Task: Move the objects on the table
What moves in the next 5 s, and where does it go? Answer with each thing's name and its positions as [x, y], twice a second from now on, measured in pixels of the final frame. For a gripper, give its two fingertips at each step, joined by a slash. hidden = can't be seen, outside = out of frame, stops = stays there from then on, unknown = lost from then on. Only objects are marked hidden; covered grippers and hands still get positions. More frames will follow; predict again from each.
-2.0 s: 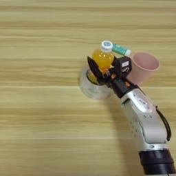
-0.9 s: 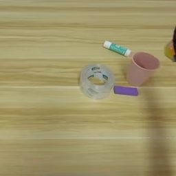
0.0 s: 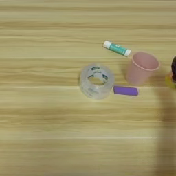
robot gripper: [175, 56]/[175, 58] [167, 61]/[175, 63] [166, 58]/[175, 61] [168, 53]/[175, 56] [171, 47]/[175, 50] [163, 43]/[175, 43] [145, 42]/[175, 36] [101, 78]/[125, 64] [98, 87]/[119, 70] [94, 93]/[111, 72] [90, 99]/[103, 74]

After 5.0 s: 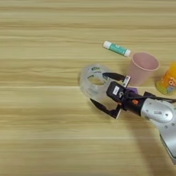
clear tape roll: [97, 81] [97, 81] [96, 82] [94, 83] [91, 85] [85, 84] [78, 82] stops
robot gripper: [90, 99]/[103, 74] [86, 102]/[96, 77] [83, 101]/[91, 79] [80, 97]/[87, 81] [78, 92]/[84, 82] [72, 89]/[77, 81] [65, 88]/[70, 80] [64, 88]/[72, 76] [74, 84]/[87, 67] [106, 89]/[126, 74] [119, 94]/[140, 84]

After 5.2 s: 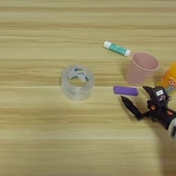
purple block: [126, 91] [126, 91] [126, 91] [125, 91] [121, 93] [117, 92] [112, 90] [110, 75] [96, 68] [83, 73] [79, 75]
robot gripper: [121, 96]/[142, 87] [117, 95]/[137, 87] [114, 95]/[132, 86] [114, 96]/[129, 87] [117, 97]/[127, 91] [115, 98]/[122, 93] [111, 95]/[118, 91] [108, 80]/[116, 76] [95, 73]/[102, 68] [81, 79]/[88, 73] [78, 81]/[85, 75]

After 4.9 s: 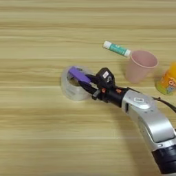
clear tape roll: [78, 83] [78, 83] [78, 83] [79, 86] [79, 87] stops
purple block: [79, 75] [77, 75] [77, 78] [78, 81] [79, 83] stops
robot gripper: [78, 81]/[85, 75] [76, 81]/[83, 74] [74, 80]/[82, 73] [72, 84]/[84, 71] [71, 85]/[87, 68] [77, 75]/[97, 59] [101, 56]/[128, 45] [124, 50]/[158, 45] [133, 57]/[166, 57] [131, 66]/[161, 68] [127, 72]/[155, 74]

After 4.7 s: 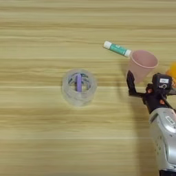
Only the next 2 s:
robot gripper: [129, 70]/[158, 73] [126, 73]/[153, 75] [124, 71]/[150, 71] [125, 70]/[149, 69] [124, 69]/[149, 68]

